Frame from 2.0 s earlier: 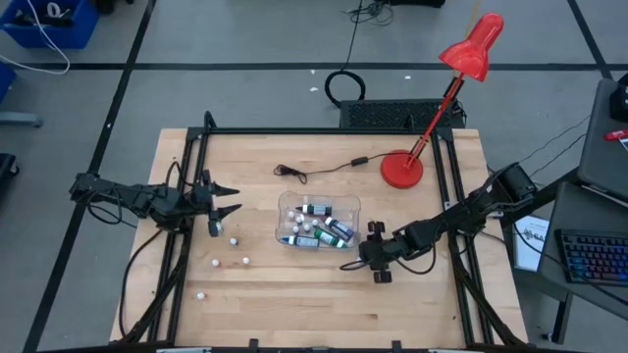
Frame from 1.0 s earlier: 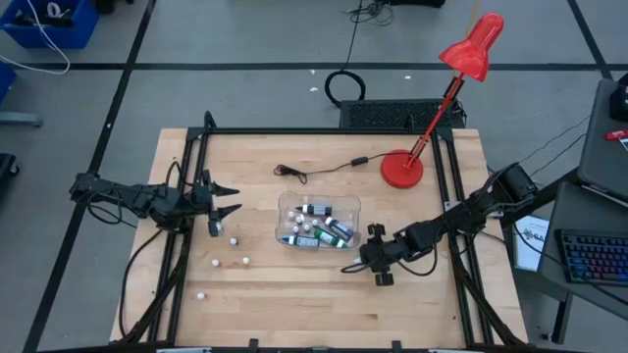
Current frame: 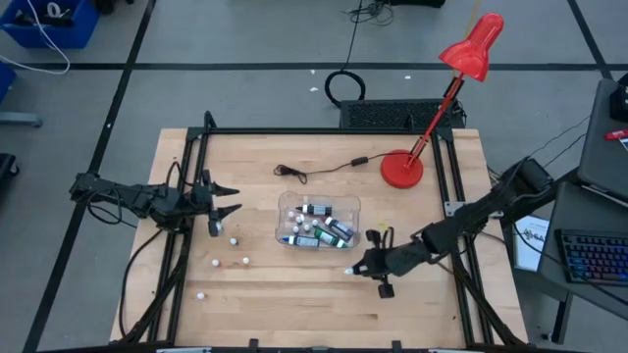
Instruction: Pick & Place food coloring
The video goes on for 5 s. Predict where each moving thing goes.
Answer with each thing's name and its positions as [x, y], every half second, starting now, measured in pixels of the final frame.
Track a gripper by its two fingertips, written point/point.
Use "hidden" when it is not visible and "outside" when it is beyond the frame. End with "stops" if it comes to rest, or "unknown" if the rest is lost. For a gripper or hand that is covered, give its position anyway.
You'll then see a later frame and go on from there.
white-capped food coloring bottle: [354, 271] [347, 250] [339, 232] [330, 220] [327, 217] [326, 216] [326, 216] [326, 216] [324, 214] [302, 209] hidden
robot's left gripper: [242, 192]/[244, 205] [241, 188]/[243, 201] [242, 188]/[243, 201] [282, 197]/[284, 211] [315, 208]/[316, 222] [322, 205]/[323, 220] [325, 207]/[325, 222] [325, 209]/[325, 222] [325, 212]/[325, 216] [303, 205]/[303, 208] [302, 207]/[303, 210]
robot's right gripper: [353, 274]/[352, 271] [345, 250]/[344, 246] [335, 232]/[335, 229] [326, 220]/[326, 217] [323, 216]/[323, 213] [323, 215]/[322, 212] [323, 216]/[323, 213] [323, 216]/[322, 213] [323, 215]/[323, 212] [323, 221]/[322, 207] [322, 219]/[322, 207]

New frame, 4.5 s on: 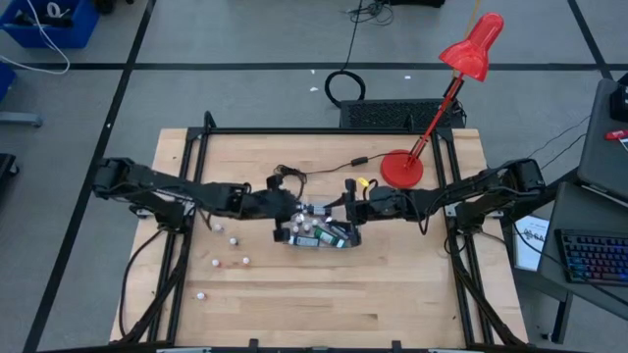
white-capped food coloring bottle: [302, 209] hidden hidden hidden hidden [304, 223] stops
robot's left gripper: [303, 205]/[303, 208] [302, 207]/[303, 210] [309, 217]/[309, 220] [311, 219]/[311, 222] [311, 215]/[312, 226] [273, 216]/[275, 228] [224, 220]/[234, 228] [217, 222]/[227, 228] [214, 226]/[225, 231] stops

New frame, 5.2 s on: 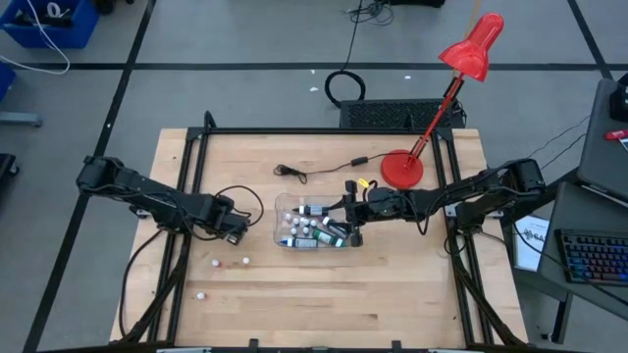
robot's left gripper: [216, 228]/[220, 230] [228, 221]/[231, 223] [271, 206]/[273, 209] [300, 218]/[300, 221] [302, 231]/[302, 234] [301, 231]/[302, 234] [300, 233]/[301, 239] [300, 227]/[302, 239] [264, 235]/[268, 248] [243, 249]/[253, 258] [244, 257]/[254, 265]
robot's right gripper: [325, 222]/[324, 210] [328, 220]/[328, 208] [354, 200]/[356, 189] [361, 202]/[363, 191] stops

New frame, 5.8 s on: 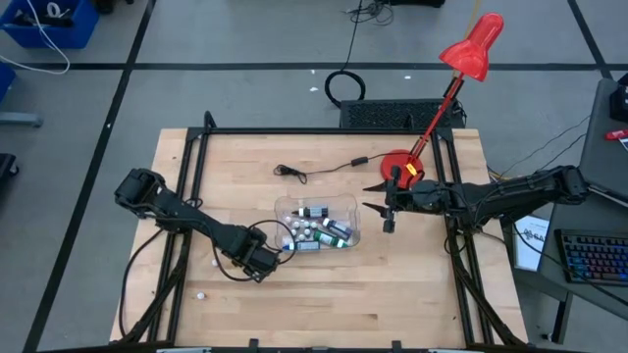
robot's left gripper: [239, 258]/[248, 266] [243, 259]/[246, 262] [267, 232]/[269, 235] [282, 201]/[283, 205] [292, 208]/[293, 211] [297, 204]/[297, 207] [300, 215]/[300, 218] [298, 219]/[299, 223] [299, 214]/[301, 226] [268, 205]/[274, 219] [226, 227]/[239, 234]

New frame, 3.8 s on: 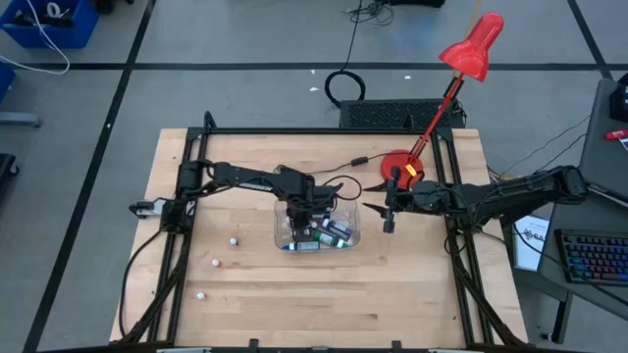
robot's left gripper: [298, 217]/[299, 224] [290, 203]/[294, 217] [240, 223]/[250, 234] [225, 233]/[236, 240] [228, 238]/[239, 246] [227, 239]/[239, 246] [224, 238]/[236, 245] [228, 238]/[238, 246] [233, 239]/[235, 241] [263, 222]/[265, 225] [301, 208]/[302, 211]

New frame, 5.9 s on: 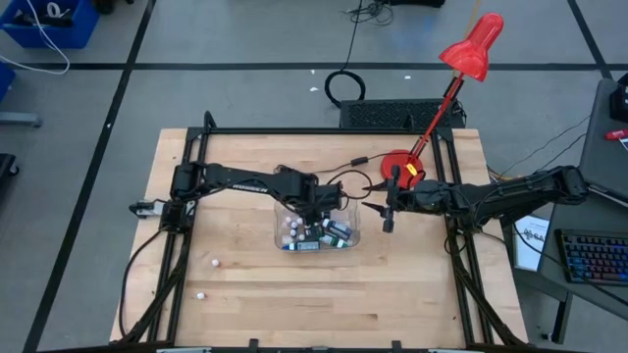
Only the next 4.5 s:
robot's left gripper: [316, 214]/[317, 217] [312, 220]/[313, 223] [311, 216]/[313, 224] [297, 206]/[301, 218] [232, 238]/[244, 245] [213, 259]/[225, 264] stops

